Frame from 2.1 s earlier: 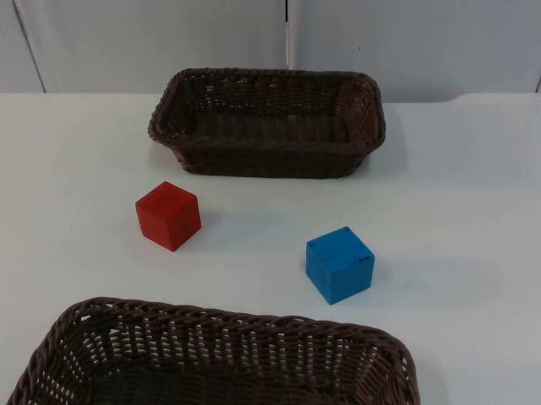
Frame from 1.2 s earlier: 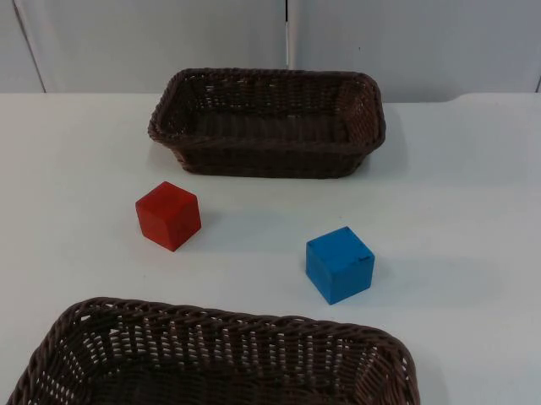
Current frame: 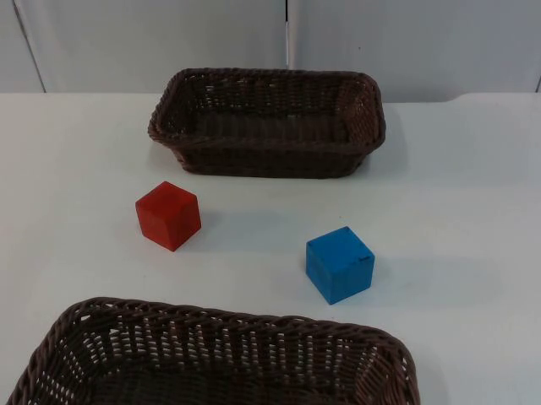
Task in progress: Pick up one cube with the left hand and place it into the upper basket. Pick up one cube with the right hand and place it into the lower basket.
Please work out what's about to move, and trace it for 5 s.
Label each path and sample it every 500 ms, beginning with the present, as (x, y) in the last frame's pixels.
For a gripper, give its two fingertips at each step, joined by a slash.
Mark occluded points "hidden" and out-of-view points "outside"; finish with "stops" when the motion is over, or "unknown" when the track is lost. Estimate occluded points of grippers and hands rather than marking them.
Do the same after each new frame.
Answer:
red cube: (168, 216) (168, 216) (168, 216) (168, 216) (168, 216) (168, 216) (168, 216) (168, 216) (168, 216) (168, 216) (168, 196)
robot's left gripper: outside outside outside/(19, 29) (12, 26)/(88, 36) (85, 103)/(147, 113) (104, 133)/(162, 148) (130, 162)/(181, 182) (137, 193)/(186, 210) (146, 211)/(195, 225) (148, 213)/(196, 227) (159, 217)/(187, 224)

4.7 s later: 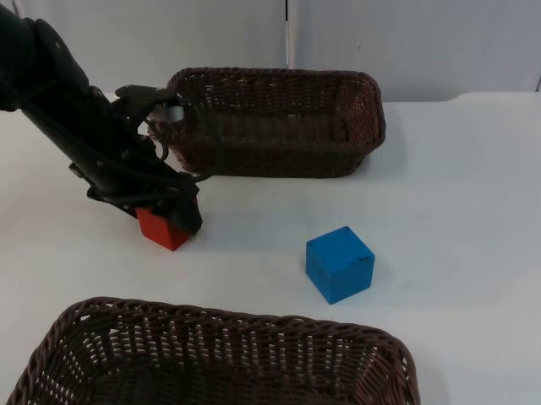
red cube: (168, 216) (169, 183) (169, 149) (174, 119) (199, 100) (224, 82) (245, 72) (252, 95) (258, 113) stops
robot's left gripper: (153, 214)/(190, 225) (159, 196)/(188, 203) (159, 130)/(189, 135) (161, 126)/(192, 130) (181, 91)/(213, 91) (220, 35)/(250, 36) (239, 71)/(266, 70) (240, 104)/(267, 103) (237, 118)/(282, 115) (243, 30)/(291, 25) outside

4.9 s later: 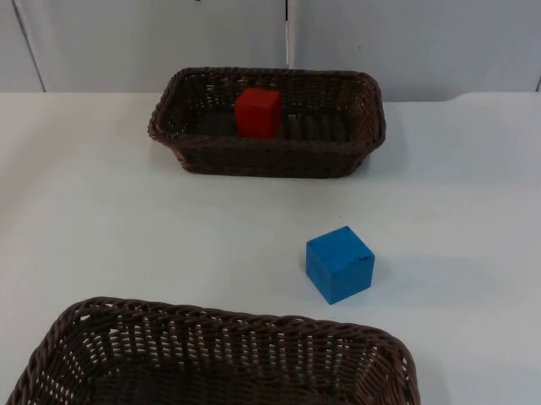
robot's left gripper: outside outside outside outside (24, 50)/(111, 47) outside/(62, 92) outside/(48, 94) stops

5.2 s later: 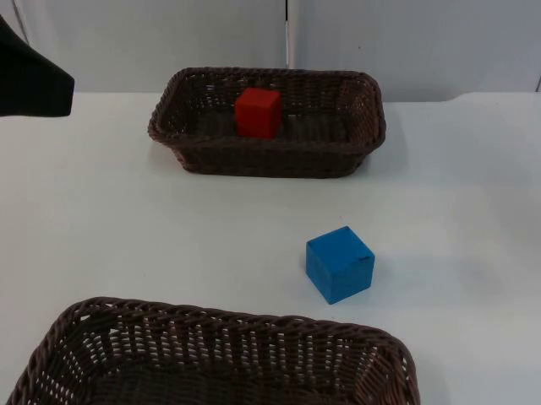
blue cube: (340, 265) (340, 265) (340, 265) (340, 265) (344, 244) (353, 191) (363, 139) (336, 180) (300, 244) (264, 308) (261, 350)
robot's right gripper: outside (429, 215)/(503, 196) (346, 261)/(417, 234) (307, 265)/(374, 242) (305, 279)/(370, 256) (320, 266)/(356, 254) (339, 139)/(381, 130) (316, 132)/(360, 116) (242, 220)/(287, 189) (238, 339)/(279, 292) (240, 377)/(279, 329)

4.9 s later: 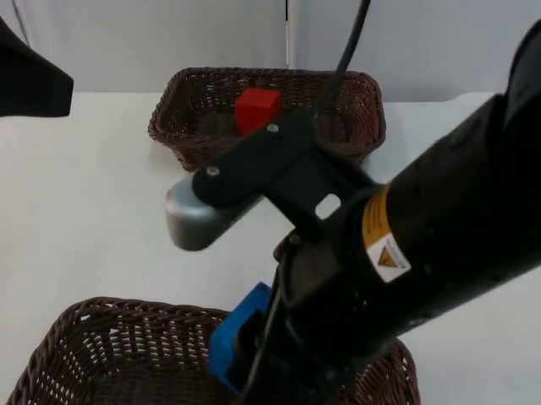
blue cube: (260, 341) (265, 387) (273, 400) (285, 401) stops
robot's left gripper: outside/(48, 95) outside/(47, 93) outside/(47, 93) outside/(47, 94) outside/(46, 95) outside/(29, 72) outside outside outside outside outside
robot's right gripper: (246, 370)/(285, 322) outside/(281, 373) outside/(286, 392) outside/(294, 381) (231, 291)/(286, 218) (293, 55)/outside (399, 3)/outside outside outside outside outside

